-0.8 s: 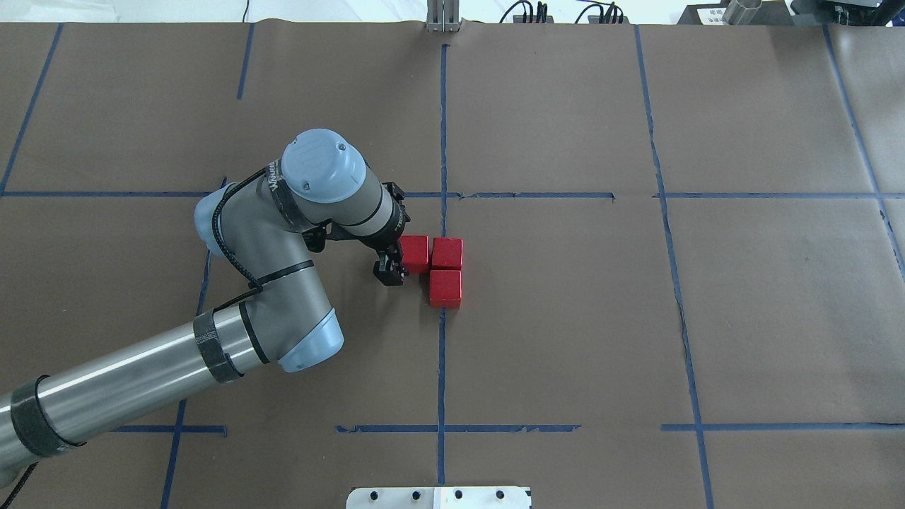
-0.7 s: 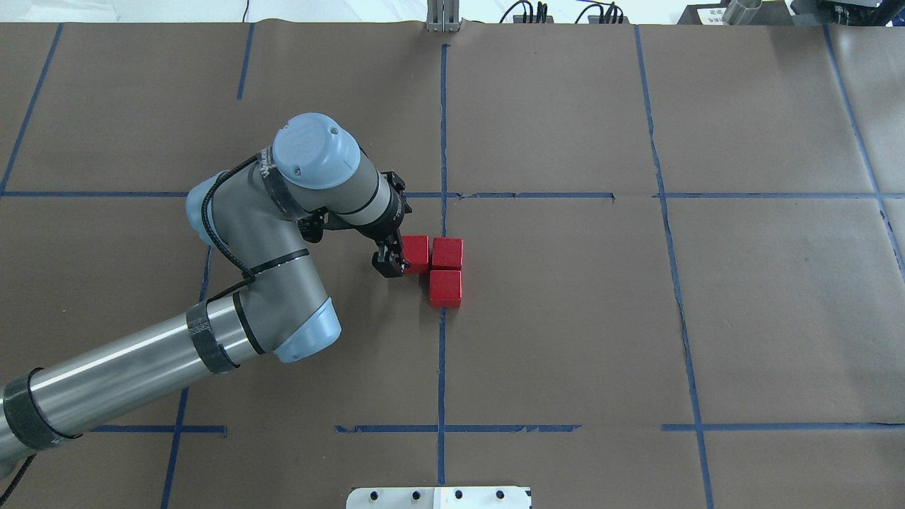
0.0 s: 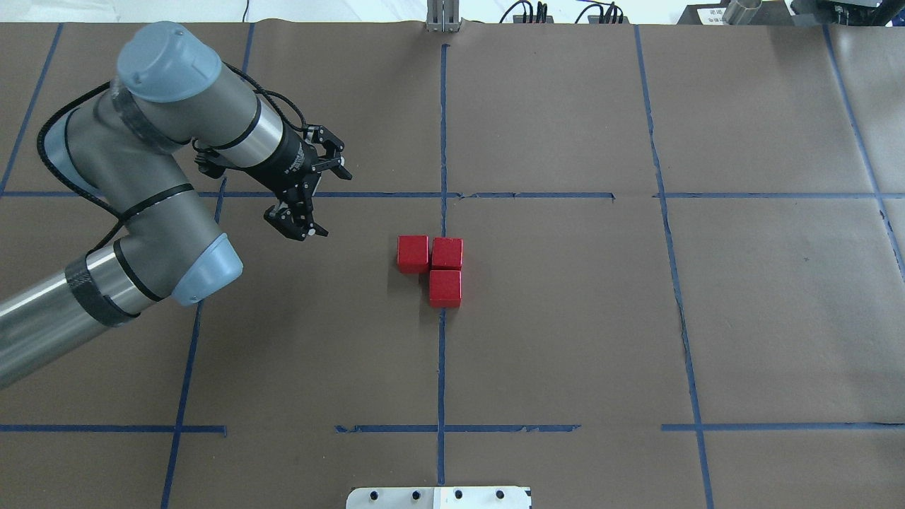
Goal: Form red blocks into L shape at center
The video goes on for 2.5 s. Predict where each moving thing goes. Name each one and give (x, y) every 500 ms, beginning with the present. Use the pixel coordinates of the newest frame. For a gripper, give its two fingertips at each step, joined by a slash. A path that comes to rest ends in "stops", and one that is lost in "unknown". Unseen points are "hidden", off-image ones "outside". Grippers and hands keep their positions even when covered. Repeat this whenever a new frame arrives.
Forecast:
robot's left gripper: (323, 232)/(346, 181) (206, 238)/(251, 206) (36, 219)/(90, 214) outside outside outside

